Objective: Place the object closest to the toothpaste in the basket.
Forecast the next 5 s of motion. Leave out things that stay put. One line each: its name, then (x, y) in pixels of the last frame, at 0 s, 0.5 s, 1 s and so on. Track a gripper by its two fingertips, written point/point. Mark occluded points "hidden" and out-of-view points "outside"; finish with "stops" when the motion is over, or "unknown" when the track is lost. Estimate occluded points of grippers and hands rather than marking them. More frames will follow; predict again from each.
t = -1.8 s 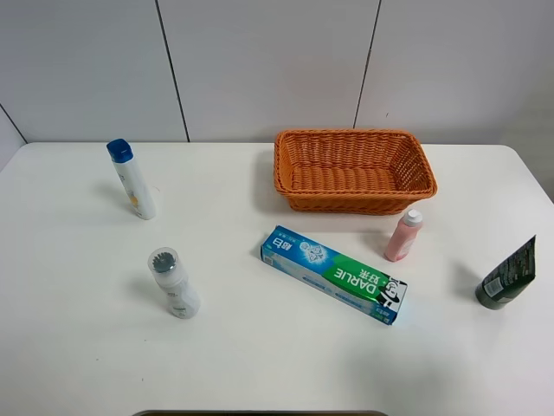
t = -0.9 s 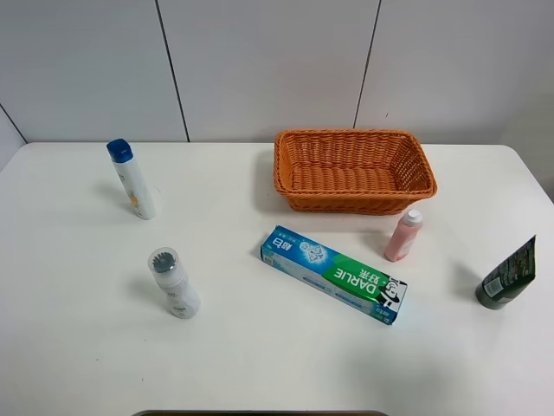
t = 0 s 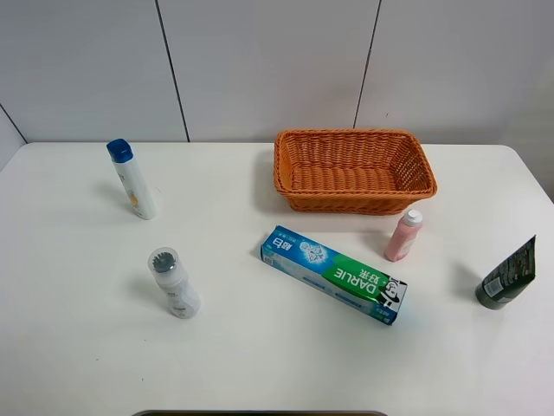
black robot gripper: outside (505, 174)/(552, 224) (460, 177)/(513, 228) (416, 180)/(474, 233) (405, 193)/(460, 241) (396, 207)/(449, 251) (390, 219)/(442, 260) (387, 224)/(437, 263) (395, 231)/(427, 255) (403, 235)/(420, 249) (402, 235)/(419, 249)

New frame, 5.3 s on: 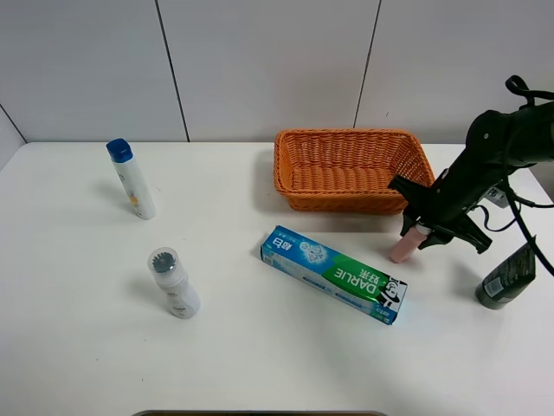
pink bottle with white cap: (410, 243) (403, 233) (415, 192) (420, 162) (406, 146) (379, 148) (362, 169) (358, 166) (354, 163) stops
black robot gripper: (402, 235)/(419, 249) (395, 226)/(413, 239) (404, 184)/(428, 196) (407, 156)/(432, 161) (393, 142)/(417, 143) (366, 145)/(387, 147) (352, 168)/(370, 169) (346, 169)/(374, 167) (339, 170)/(378, 165) (334, 166)/(382, 158) (342, 130)/(395, 124)

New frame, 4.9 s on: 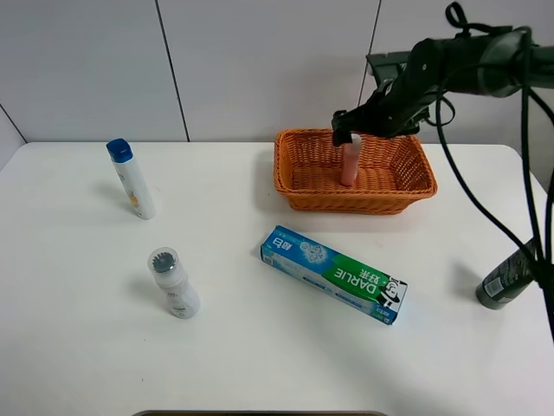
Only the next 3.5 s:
black robot gripper: (336, 146)/(386, 139) (371, 54)/(440, 49) outside outside outside outside outside outside

